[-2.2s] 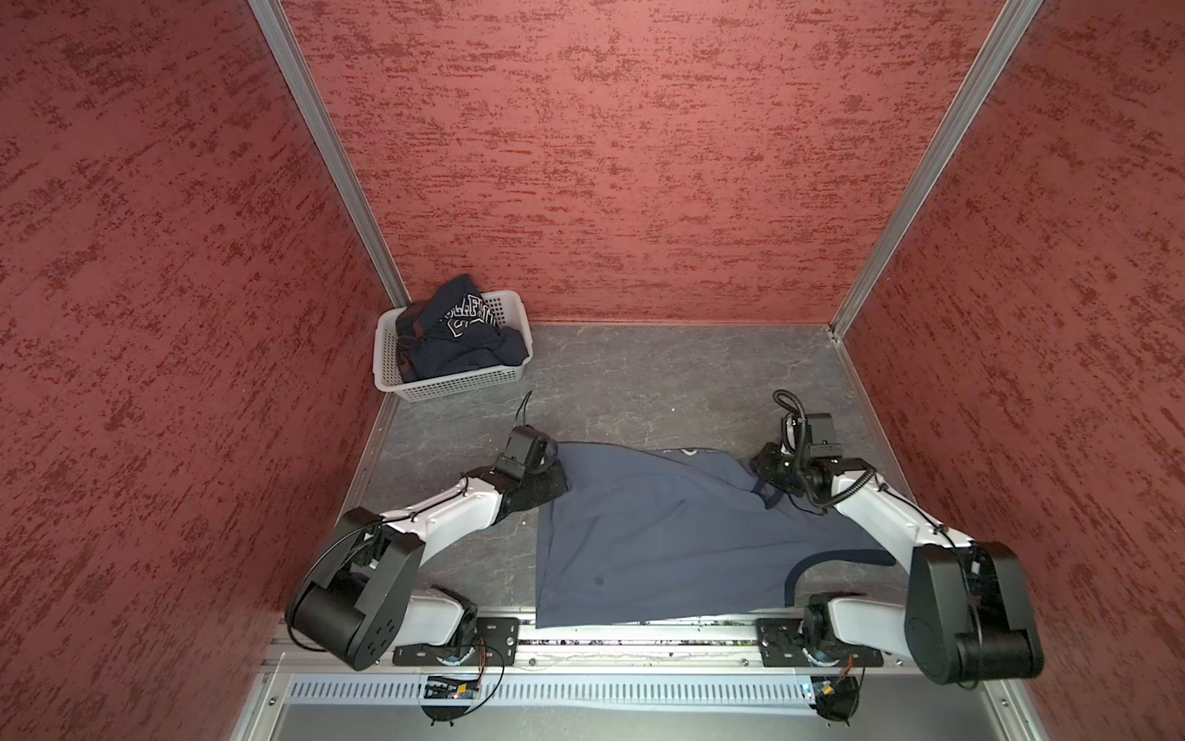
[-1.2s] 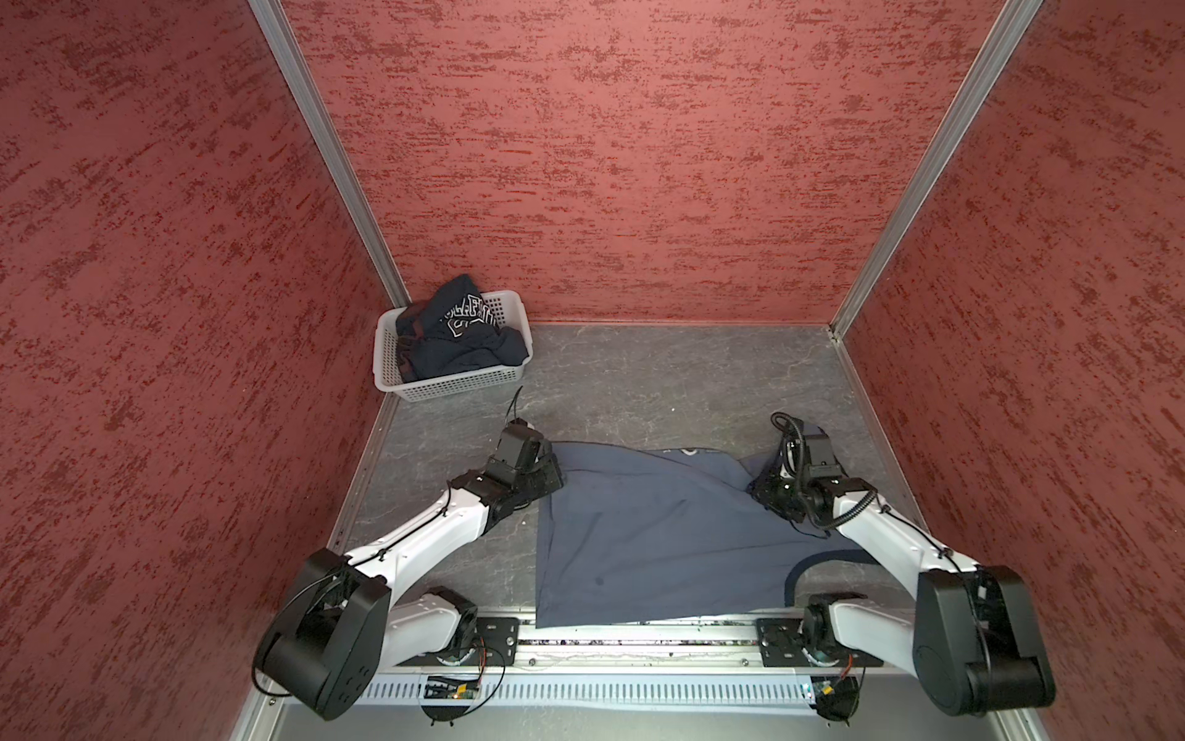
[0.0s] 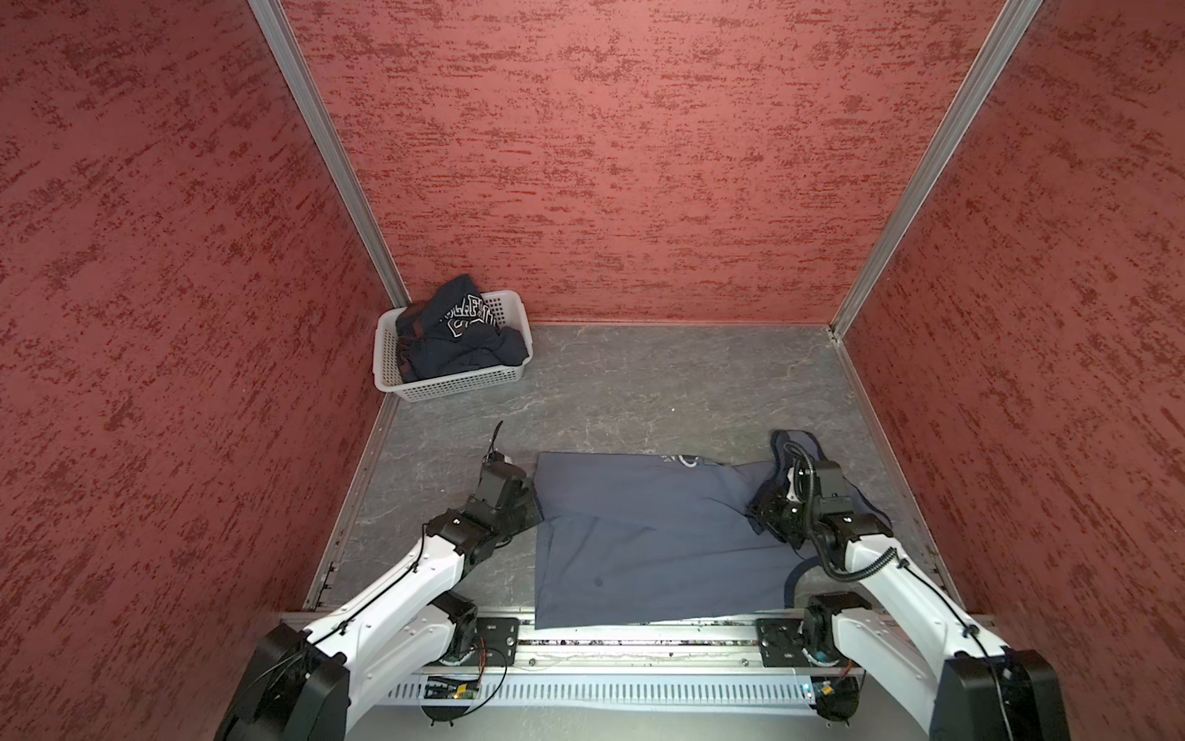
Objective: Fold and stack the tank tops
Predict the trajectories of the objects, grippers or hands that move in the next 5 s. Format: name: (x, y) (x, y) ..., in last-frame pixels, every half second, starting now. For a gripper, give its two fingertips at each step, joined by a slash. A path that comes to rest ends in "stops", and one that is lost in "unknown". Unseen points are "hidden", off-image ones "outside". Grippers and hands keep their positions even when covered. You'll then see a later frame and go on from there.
slate blue tank top: (683, 534) (683, 534) (683, 534) (683, 534) (684, 517) (694, 443) (683, 442) (672, 441) (706, 402) (716, 465) (671, 521)
robot's left gripper: (536, 505)/(536, 505) (536, 506)/(536, 506) (537, 504)/(537, 504) (537, 502)/(537, 502) (528, 443)/(528, 443) (495, 349)/(495, 349) (539, 364)/(540, 364) (554, 417)/(554, 417) (507, 340)/(507, 340) (492, 344)/(492, 344) (544, 369)/(544, 369)
robot's right gripper: (746, 506)/(755, 515) (743, 512)/(753, 520) (737, 520)/(744, 525) (739, 527)/(740, 528) (779, 432)/(779, 432) (874, 333)/(875, 333) (805, 368)/(806, 368) (763, 424)/(764, 425) (894, 340)/(895, 340) (962, 342)/(963, 342) (760, 388)/(761, 388)

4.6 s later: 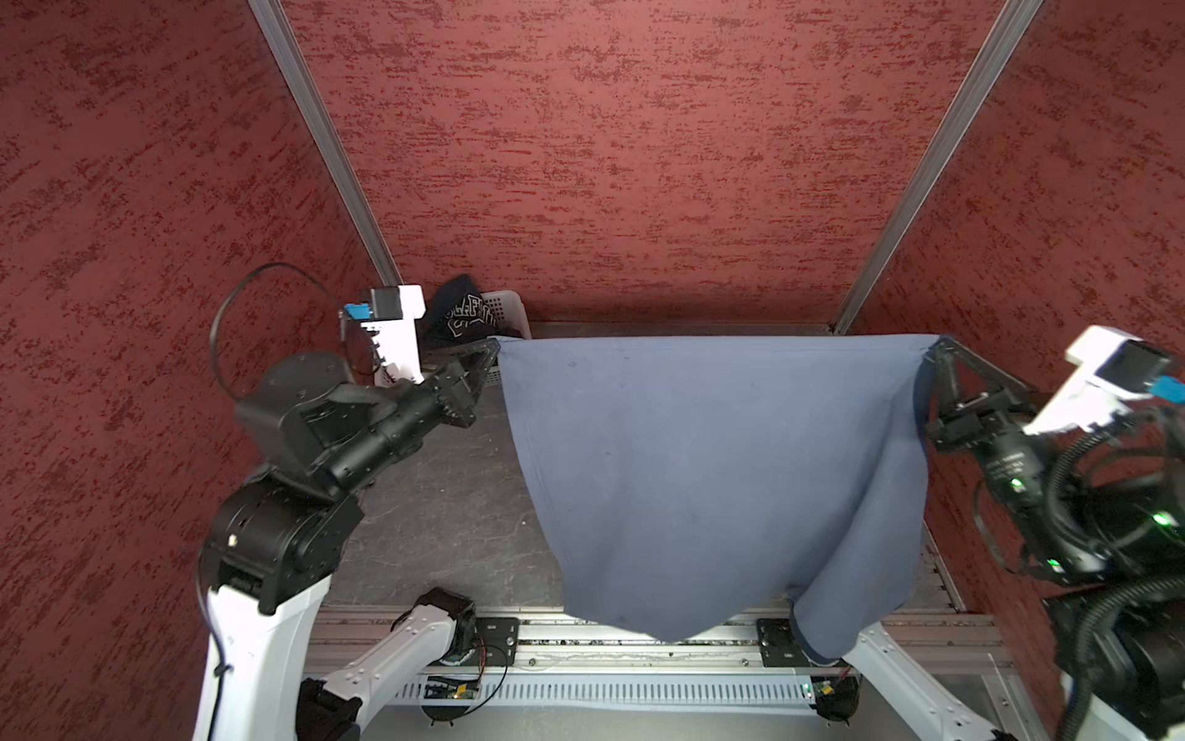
slate blue tank top: (718, 478) (659, 532) (659, 537) (659, 537) (663, 519) (659, 511) (662, 510) (678, 498) (681, 495) stops
robot's left gripper: (499, 341)/(500, 341) (547, 377)/(549, 377) (541, 404)/(569, 396) (564, 457)/(588, 448) (532, 437)/(554, 425) (531, 441)/(558, 429) (554, 448)/(581, 438) (581, 419)/(607, 411) (559, 361)/(588, 353) stops
robot's right gripper: (934, 338)/(934, 338) (744, 398)/(748, 399) (755, 388)/(784, 400) (773, 469)/(798, 490) (788, 429)/(809, 450) (786, 404)/(808, 423) (751, 420)/(772, 436) (786, 405)/(805, 424) (741, 365)/(762, 377) (710, 378)/(723, 384) (738, 395)/(738, 395)

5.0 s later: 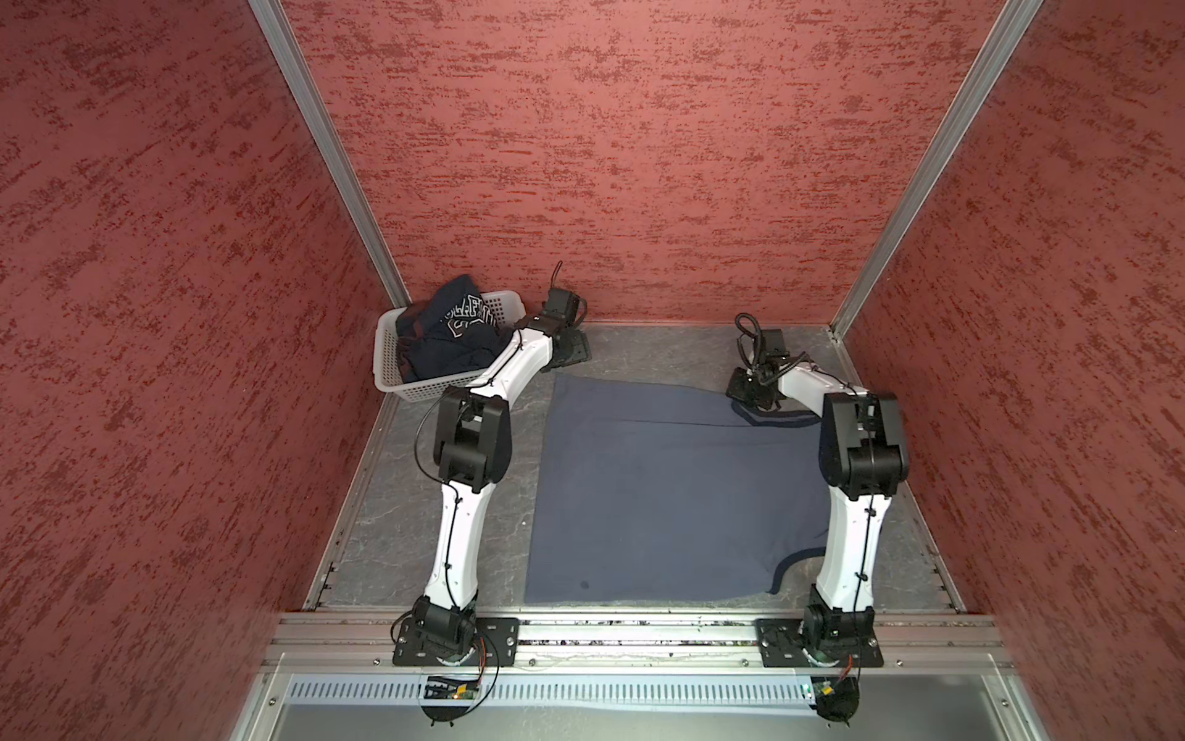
robot's left gripper: (554, 359)/(583, 352) (570, 368)/(591, 363) (578, 369)/(585, 367) (573, 372)/(573, 372) (560, 379)/(561, 379) (554, 404)/(554, 404) (542, 445)/(555, 440) (547, 434)/(569, 426) (544, 447)/(564, 439) (523, 458)/(542, 448) (523, 458)/(542, 449)
robot's right gripper: (738, 395)/(738, 395) (751, 396)/(751, 396) (748, 397)/(749, 398) (746, 387)/(747, 387) (742, 405)/(743, 405) (747, 442)/(747, 443) (749, 460)/(764, 468) (768, 439)/(786, 450) (766, 436)/(780, 448) (754, 399)/(770, 410) (780, 382)/(798, 397)

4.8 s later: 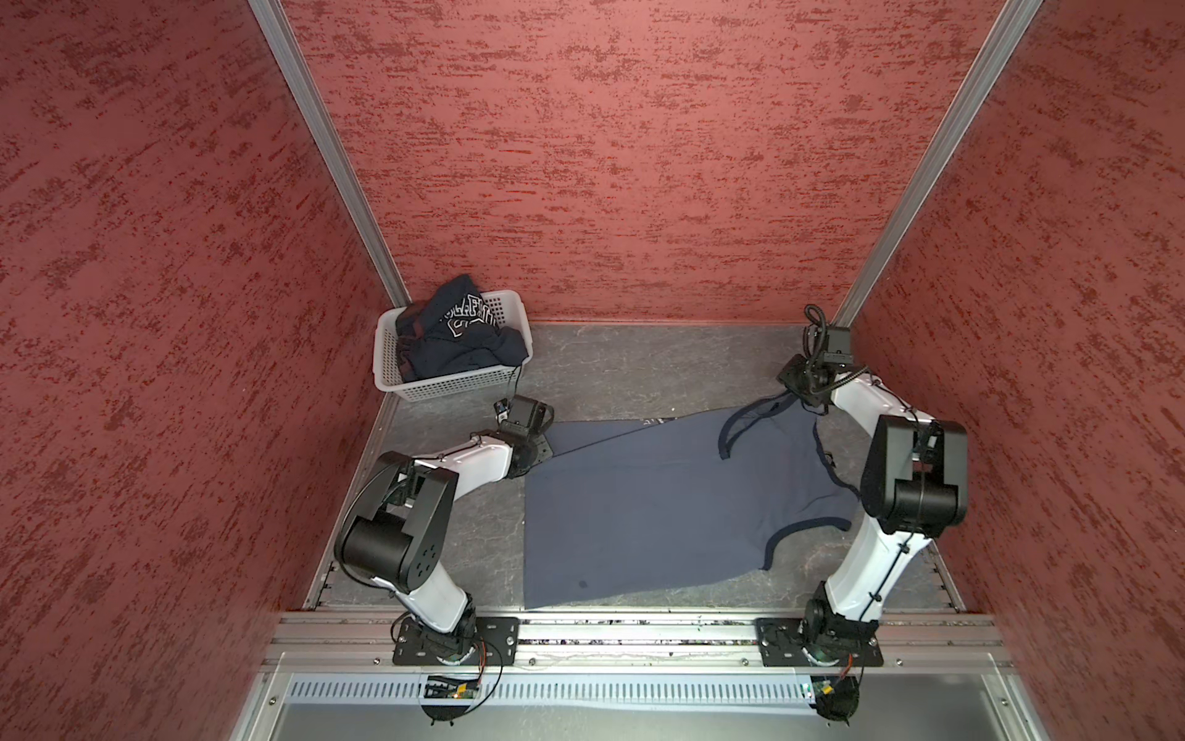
robot's left gripper: (523, 458)/(542, 449) (523, 458)/(542, 449) (523, 458)/(542, 449) (522, 461)/(540, 451) (523, 468)/(544, 458) (549, 438)/(578, 431) (516, 475)/(544, 465) (507, 482)/(530, 469) (520, 473)/(532, 465) (532, 466)/(533, 466) (532, 471)/(533, 471)
robot's right gripper: (782, 374)/(797, 387) (782, 390)/(800, 404) (796, 392)/(799, 394) (814, 393)/(816, 395) (812, 400)/(816, 405) (818, 400)/(829, 416) (749, 419)/(763, 431) (719, 442)/(730, 450) (716, 447)/(721, 451) (722, 445)/(722, 445) (731, 433)/(732, 434)

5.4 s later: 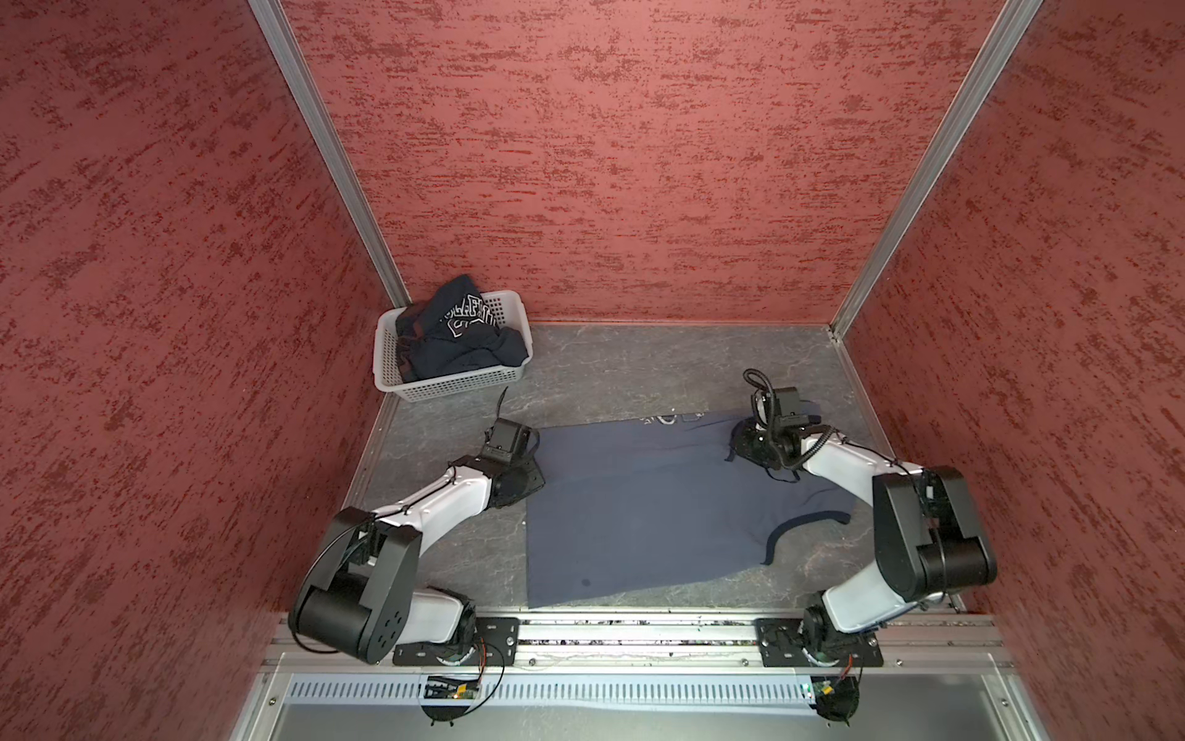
slate blue tank top: (679, 500) (679, 500) (681, 481) (681, 463) (681, 459) (681, 459) (681, 459) (681, 456) (680, 449) (678, 441) (680, 437)
robot's left gripper: (523, 486)/(538, 479) (538, 461)/(559, 452) (550, 450)/(570, 441) (552, 411)/(579, 401) (526, 489)/(556, 477) (524, 554)/(545, 542) (537, 539)/(550, 532) (540, 533)/(541, 532) (542, 497)/(542, 497) (542, 456)/(542, 455) (536, 445)/(536, 444)
robot's right gripper: (730, 443)/(744, 449) (712, 439)/(728, 444) (707, 439)/(729, 446) (712, 410)/(736, 419) (742, 465)/(768, 477) (752, 512)/(773, 530) (759, 517)/(770, 527) (762, 511)/(763, 511) (757, 490)/(757, 490) (744, 445)/(744, 445) (741, 431)/(742, 431)

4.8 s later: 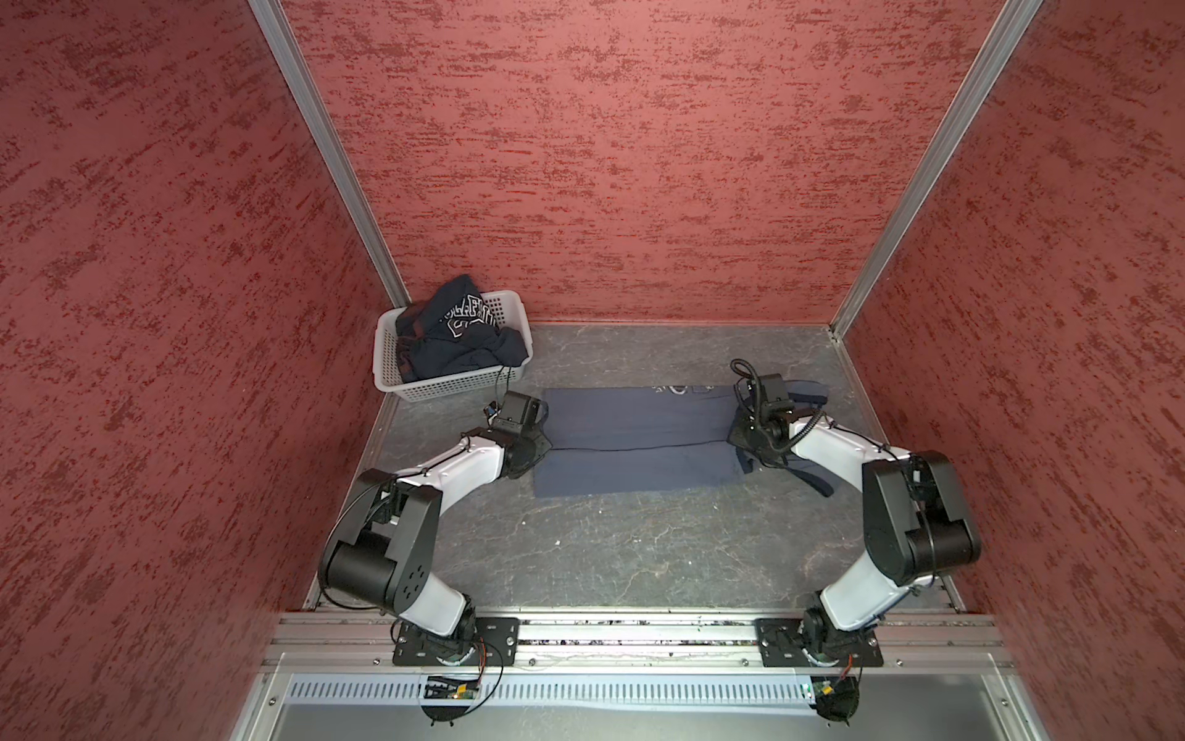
robot's left gripper: (536, 451)/(536, 451) (538, 443)/(538, 443) (537, 434)/(537, 434) (527, 431)/(547, 418) (574, 443)/(597, 435) (566, 438)/(587, 428) (557, 448)/(578, 438) (542, 464)/(563, 453) stops
robot's right gripper: (742, 438)/(742, 438) (740, 432)/(741, 432) (739, 424)/(740, 425) (748, 417)/(772, 427) (777, 470)/(796, 485) (799, 468)/(815, 483) (802, 447)/(818, 461) (808, 469)/(824, 484) (796, 482)/(809, 495) (789, 464)/(806, 480) (794, 463)/(803, 470)

